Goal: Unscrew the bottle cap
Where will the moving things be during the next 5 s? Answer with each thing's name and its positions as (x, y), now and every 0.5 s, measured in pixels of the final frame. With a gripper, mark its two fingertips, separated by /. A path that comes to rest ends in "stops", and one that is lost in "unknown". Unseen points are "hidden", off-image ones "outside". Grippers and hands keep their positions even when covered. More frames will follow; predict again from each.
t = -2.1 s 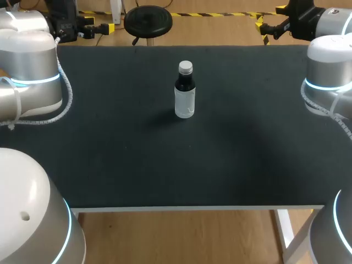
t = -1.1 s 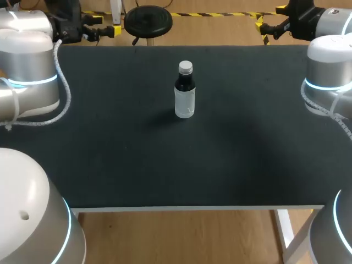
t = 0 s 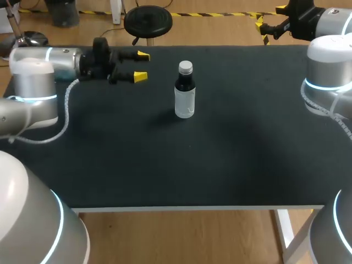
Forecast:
dark bottle with white label: (185, 94) (185, 94) (185, 94) (185, 94) (185, 94) (185, 94) (185, 94) (183, 90) (177, 81) (170, 75) (168, 77)
white bottle cap: (186, 67) (186, 67) (186, 67) (186, 67) (186, 67) (186, 67) (186, 67) (183, 64) (175, 55) (170, 49) (168, 50)
robot's left gripper: (149, 57)/(147, 73) (162, 62)/(156, 78) (179, 65)/(170, 80) (187, 67)/(177, 83) (193, 68)/(181, 83) (196, 69)/(184, 84) (195, 70)/(184, 83) (191, 70)/(186, 77) (183, 59)/(180, 66) (177, 52)/(175, 59) (174, 54)/(173, 61)

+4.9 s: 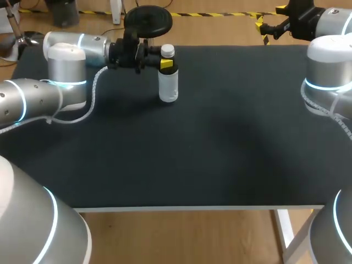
robot's right gripper: (255, 25)/(273, 11) (255, 25)/(273, 11) (255, 25)/(273, 11) (255, 25)/(273, 11) (255, 25)/(273, 11) (243, 24)/(260, 10) (200, 38)/(215, 25) (175, 45)/(189, 33) (160, 51)/(174, 39) (157, 55)/(171, 44) (155, 54)/(168, 43)

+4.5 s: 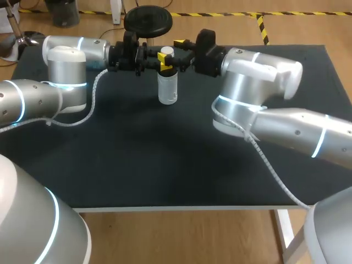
robot's right gripper: (157, 55)/(171, 44) (155, 54)/(168, 43) (156, 53)/(166, 45) (157, 53)/(163, 48) (159, 53)/(162, 46) (160, 54)/(160, 48) (162, 56)/(158, 51) (164, 55)/(159, 49) (164, 52)/(159, 46) (165, 52)/(155, 40) (174, 48)/(163, 36)

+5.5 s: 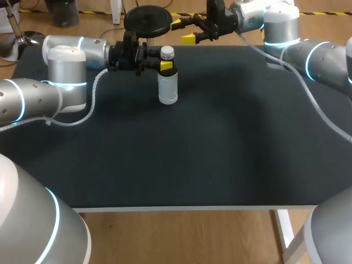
robot's right gripper: (180, 40)/(170, 28) (180, 42)/(170, 29) (181, 42)/(175, 31) (174, 41)/(176, 30) (167, 41)/(176, 30) (161, 43)/(176, 33) (158, 46)/(175, 36) (156, 47)/(175, 37) (154, 49)/(173, 39) (158, 48)/(168, 43) (155, 48)/(163, 44)

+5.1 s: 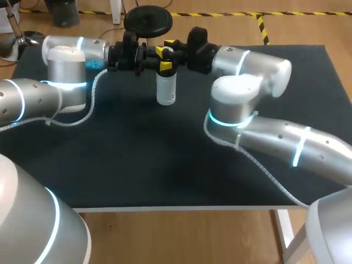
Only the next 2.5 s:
white bottle cap: (167, 52) (169, 52) (166, 53) (168, 42) (203, 41) (233, 68)
robot's right gripper: (155, 49)/(162, 44) (160, 51)/(162, 45) (158, 54)/(157, 48) (162, 44)/(157, 37) (196, 43)/(191, 37) (226, 68)/(224, 63)

